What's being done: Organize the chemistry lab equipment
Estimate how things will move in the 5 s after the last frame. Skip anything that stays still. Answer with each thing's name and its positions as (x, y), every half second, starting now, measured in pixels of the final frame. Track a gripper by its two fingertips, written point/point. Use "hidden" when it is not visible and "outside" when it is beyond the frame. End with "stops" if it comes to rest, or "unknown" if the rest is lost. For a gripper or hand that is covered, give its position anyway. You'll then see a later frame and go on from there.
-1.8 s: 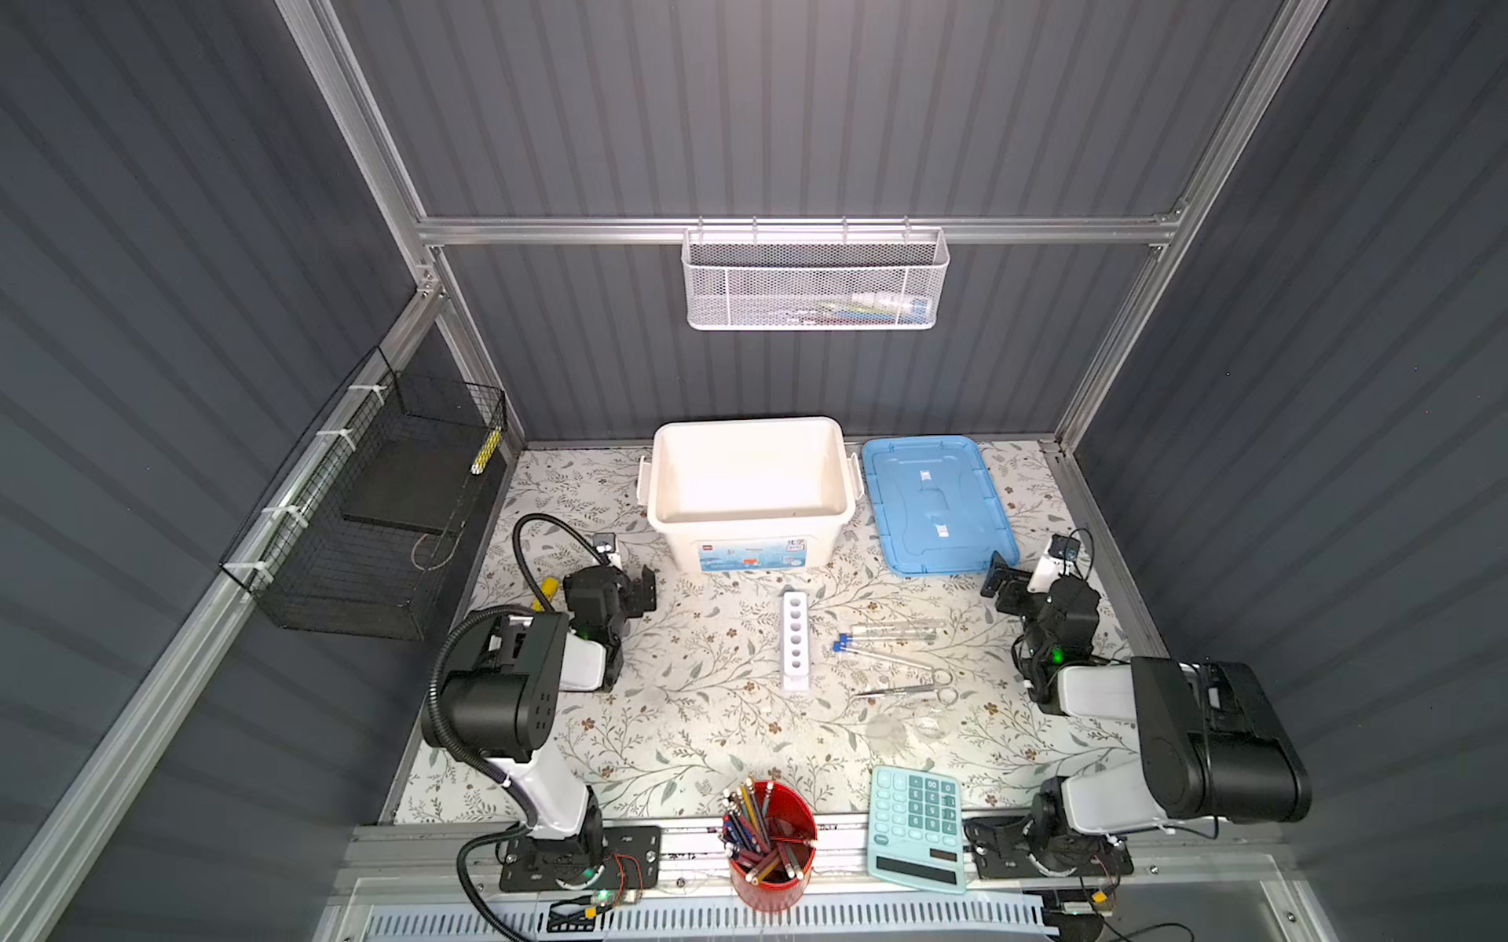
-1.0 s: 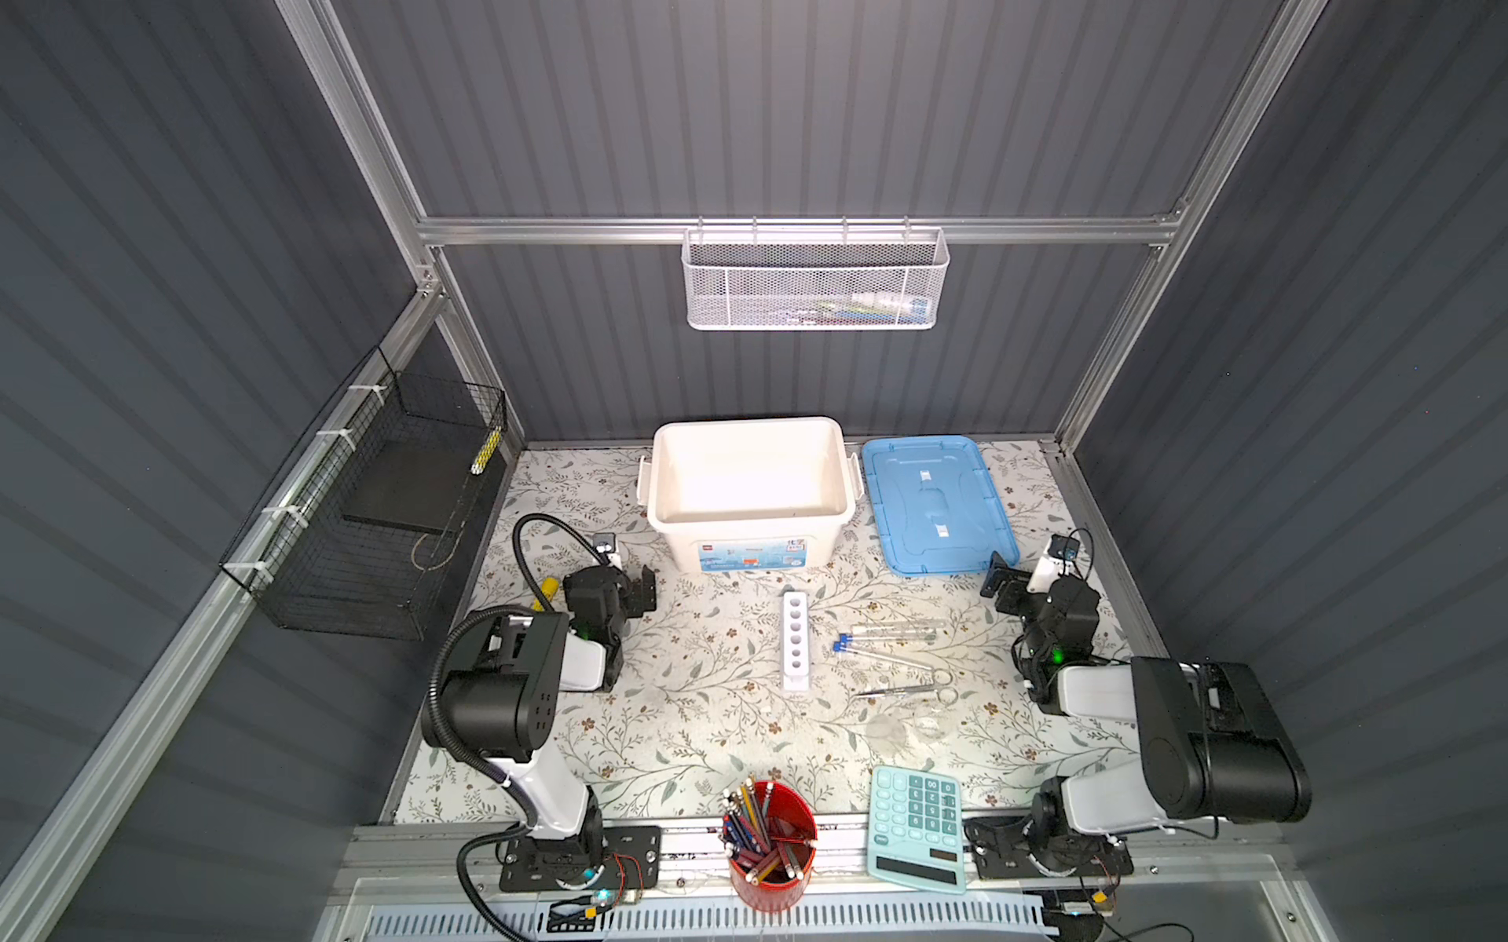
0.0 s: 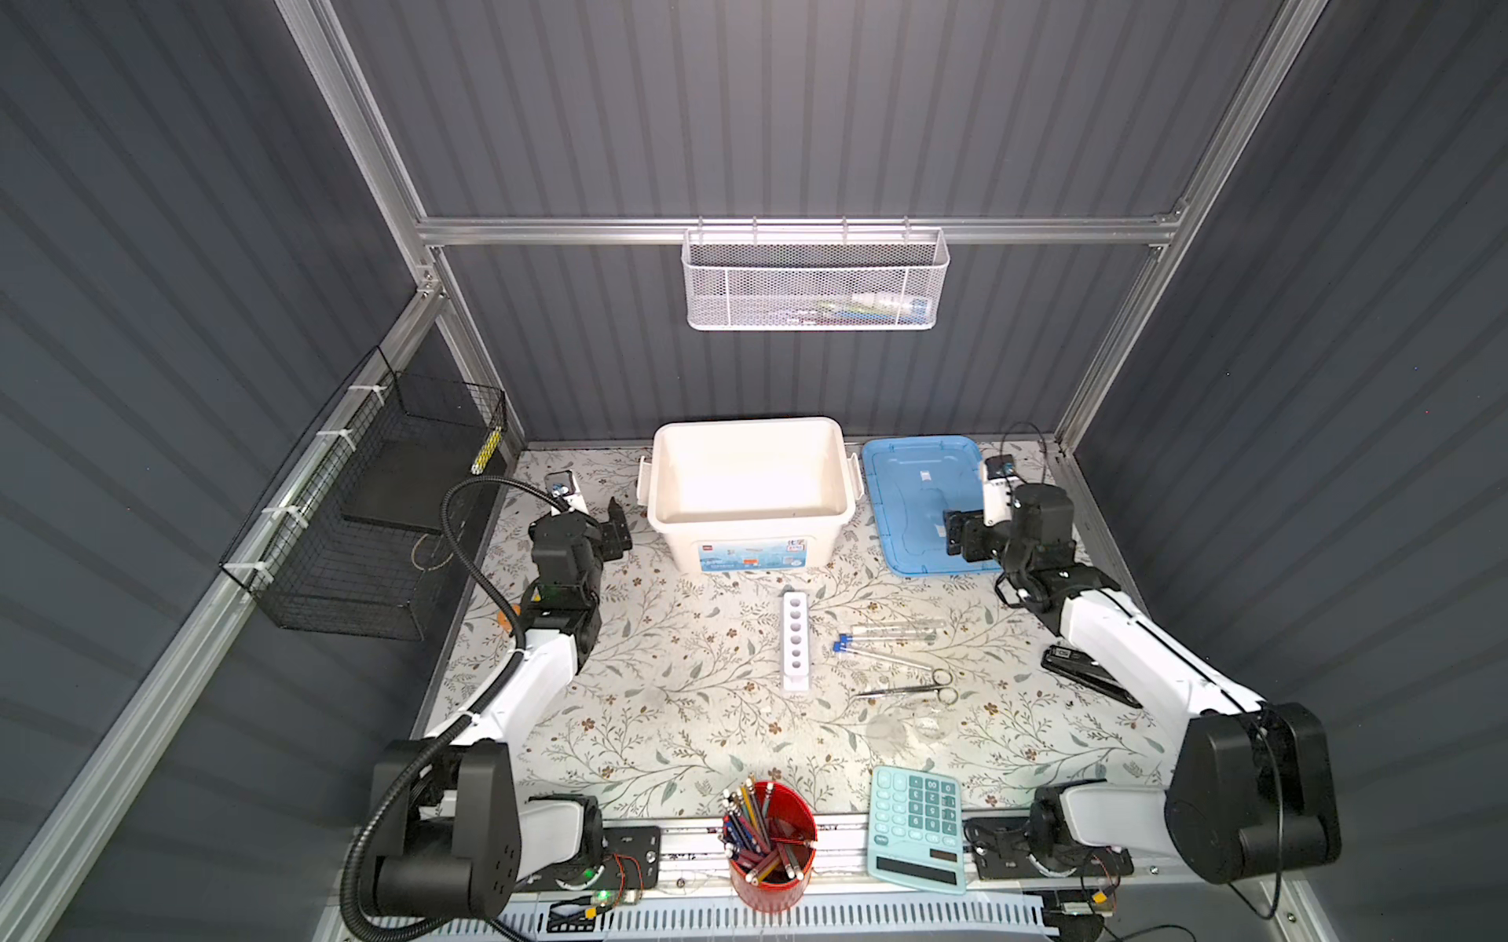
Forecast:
robot's left gripper: (561, 512)/(613, 503) (619, 500)/(672, 502) (621, 517)/(676, 525) (626, 519)/(680, 529) stops
robot's right gripper: (947, 515)/(998, 507) (894, 576)/(927, 545) (898, 610)/(924, 580) (899, 620)/(919, 596) (896, 629)/(915, 606) (893, 629)/(912, 607) (891, 631)/(906, 613) stops

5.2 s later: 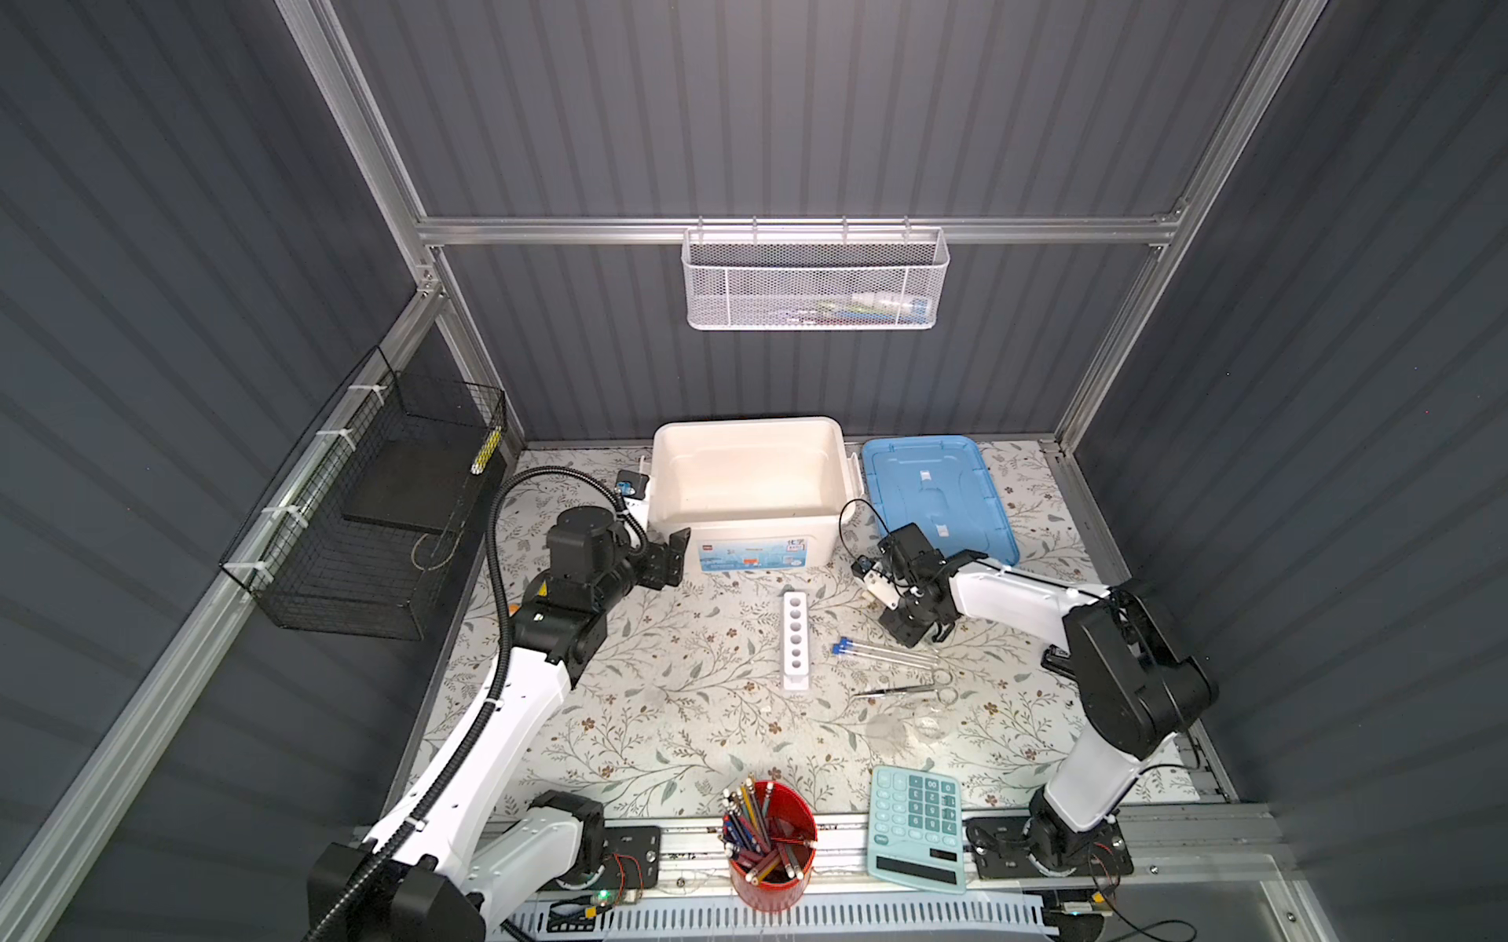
clear test tube with white stopper: (893, 626) (900, 606) (906, 587) (883, 577) (852, 558) (836, 550) (828, 547) stops
robot's left gripper: (634, 518)/(688, 532) (644, 513)/(695, 529) (698, 503)/(737, 523) (778, 513)/(808, 537) (795, 506)/(816, 525) (797, 509)/(815, 525) (800, 511)/(812, 522) (802, 515)/(808, 521) (802, 516)/(807, 520) (789, 506)/(799, 513) (792, 507)/(800, 513)
robot's right gripper: (899, 625)/(903, 619) (906, 603)/(911, 597) (912, 574)/(918, 569) (878, 569)/(884, 563) (844, 557)/(850, 549) (831, 558)/(836, 551) (820, 557)/(826, 550) stops

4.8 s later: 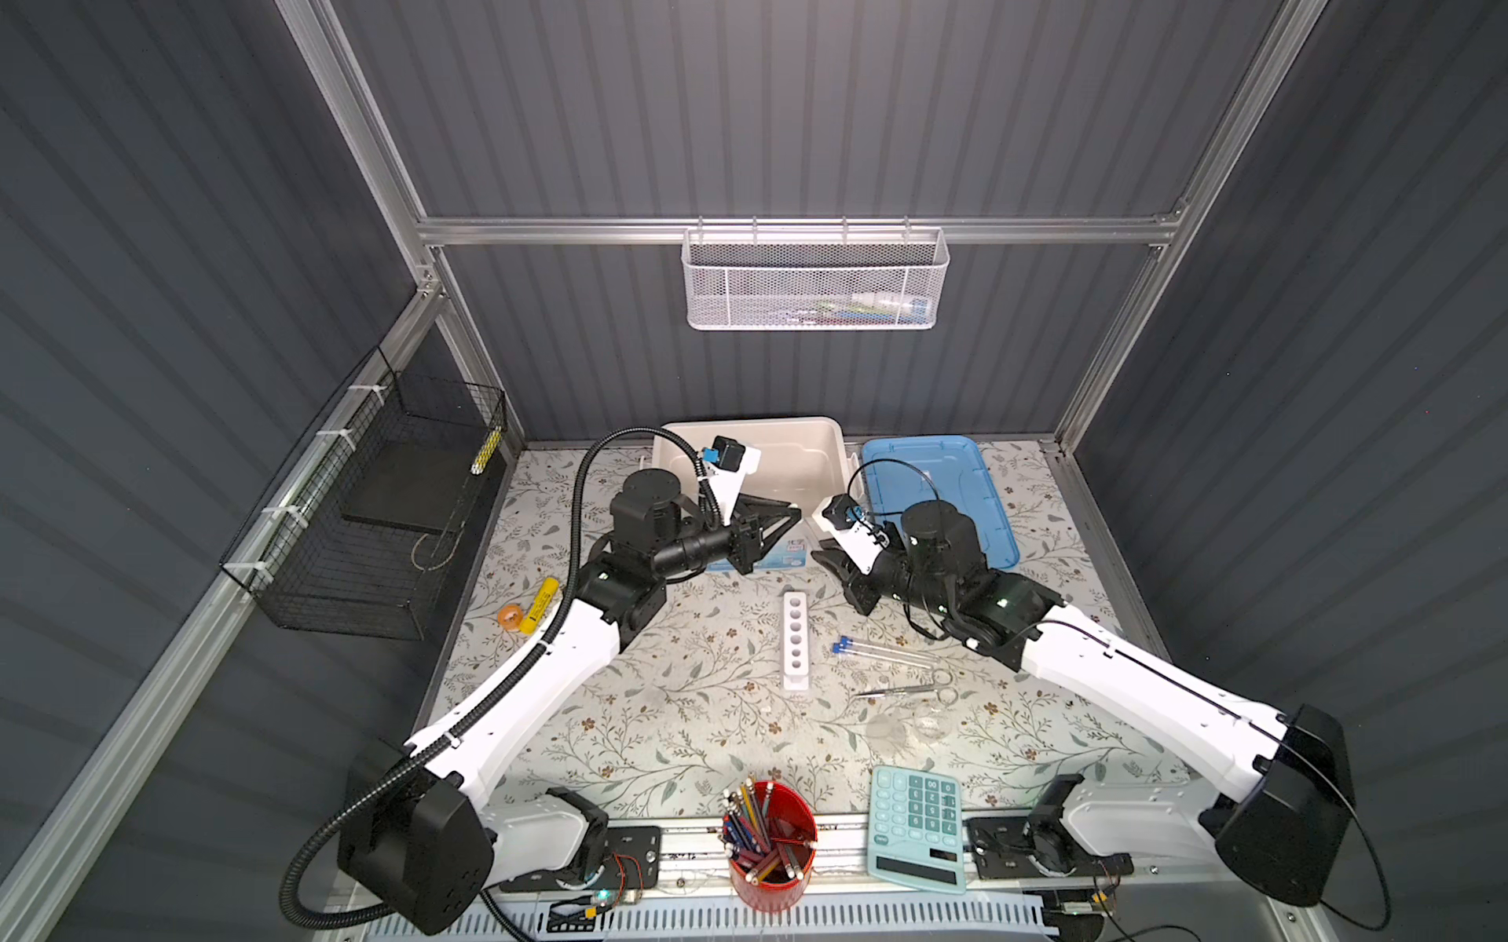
clear test tube with white stopper: (822, 544) (815, 542) (815, 542) (812, 540) (788, 551) (768, 559) (770, 564) (779, 568) stops
robot's left gripper: (791, 506)/(799, 512) (792, 508)/(799, 513) (795, 510)/(800, 514) (795, 510)/(799, 514) (782, 523)/(787, 527) (769, 525)/(775, 529) (776, 528)/(782, 532) (786, 540)/(791, 544) stops
robot's right gripper: (814, 554)/(819, 547) (810, 554)/(815, 548) (810, 553)/(814, 547) (806, 552)/(817, 537) (824, 546)/(845, 523) (874, 518)/(905, 503) (885, 523)/(916, 511) (889, 528)/(920, 517) stops

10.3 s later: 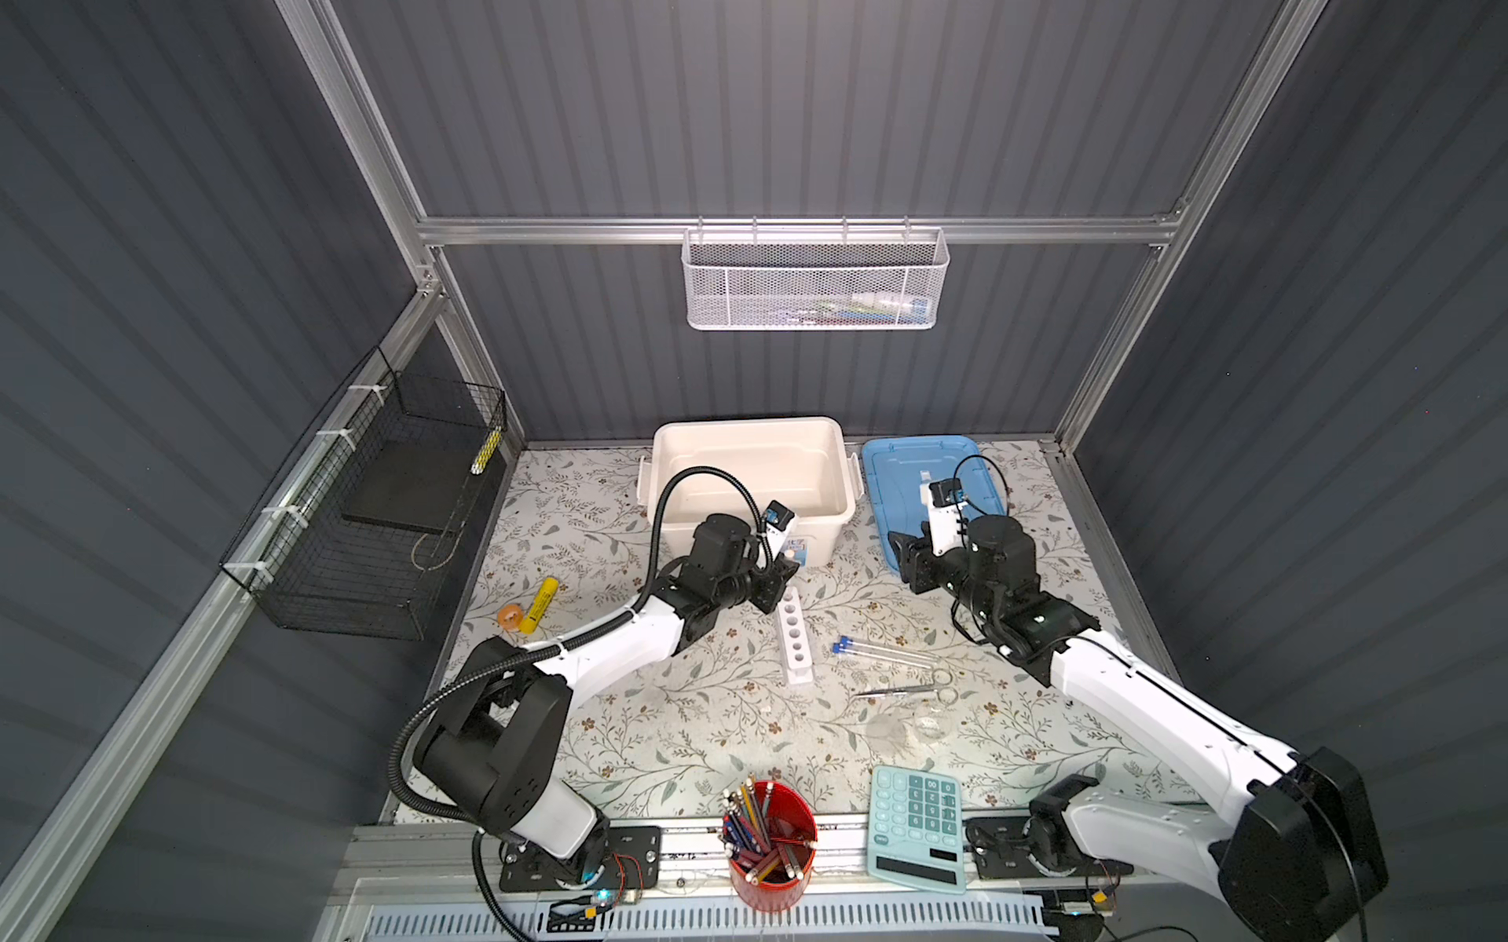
robot's left gripper: (787, 558)/(798, 566) (774, 540)/(796, 556) (717, 504)/(770, 535) (671, 498)/(731, 522) stops
robot's right gripper: (891, 534)/(920, 525) (890, 556)/(919, 541) (894, 593)/(920, 574) (891, 637)/(912, 614) (898, 656)/(915, 632) (898, 660)/(914, 637) (898, 656)/(912, 634) (886, 658)/(897, 637) stops

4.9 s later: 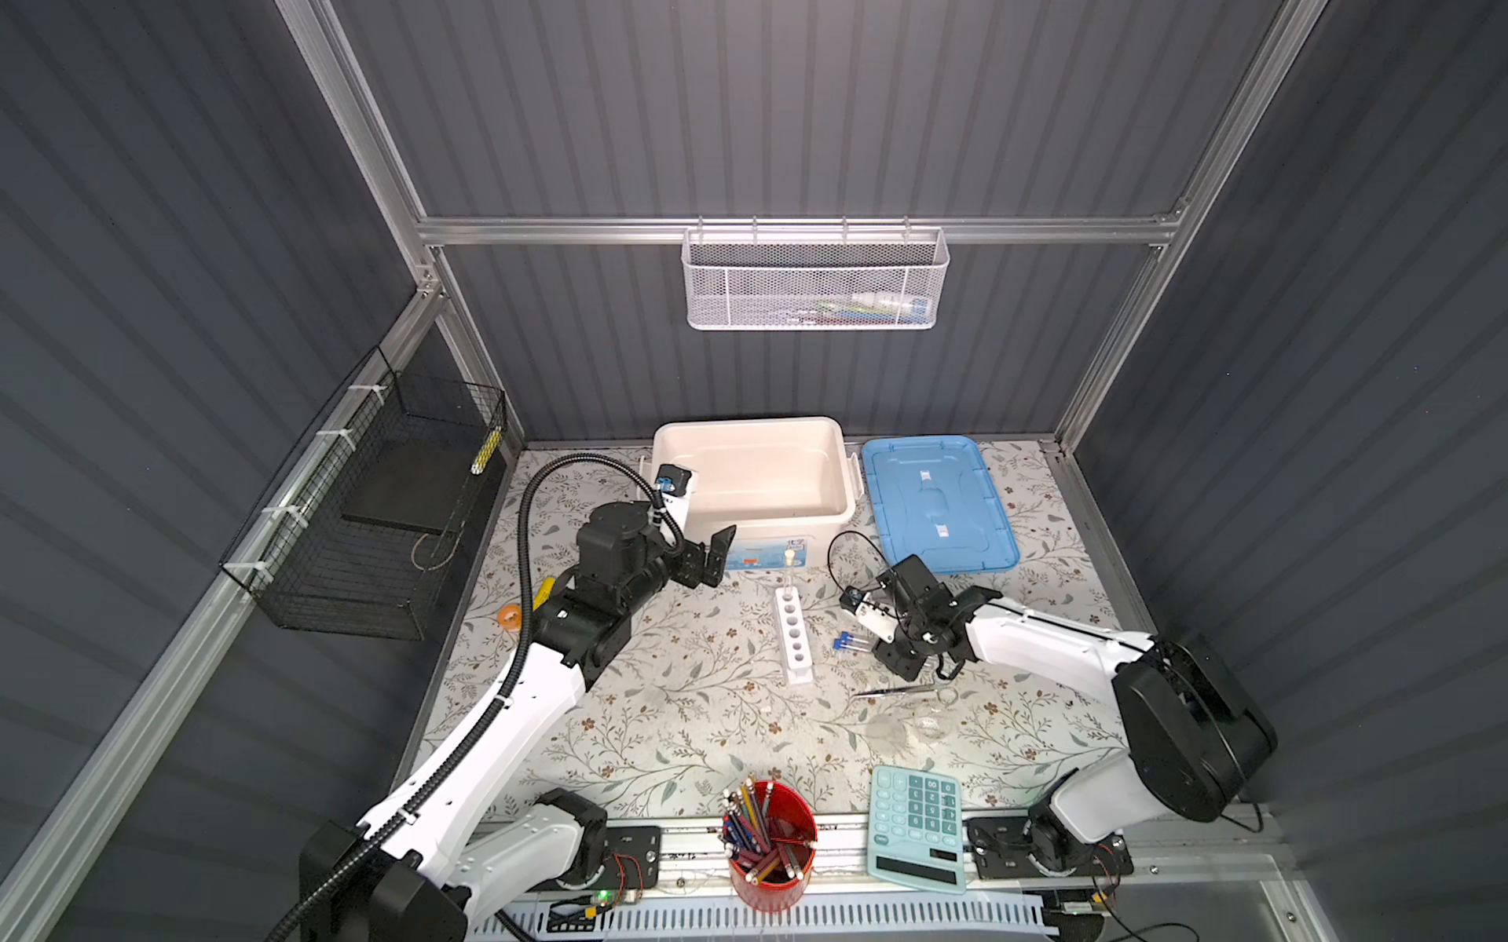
blue-capped test tube: (888, 645) (888, 645) (889, 643) (890, 639) (891, 636) (892, 614) (893, 588) (880, 583) (857, 582) (840, 579) (834, 575)
robot's left gripper: (674, 505)/(732, 529) (674, 505)/(732, 529) (674, 505)/(732, 529) (674, 506)/(732, 530) (681, 508)/(738, 533) (694, 513)/(747, 540) (731, 523)/(774, 551) (777, 527)/(809, 551) (793, 530)/(817, 549) stops
robot's right gripper: (882, 657)/(893, 640) (890, 649)/(901, 633) (887, 647)/(897, 633) (888, 650)/(897, 638) (887, 646)/(892, 638) (888, 628)/(892, 622) (893, 587)/(898, 582) (870, 590)/(875, 583) (853, 587)/(858, 581) (836, 584)/(840, 578) (833, 578)/(838, 571)

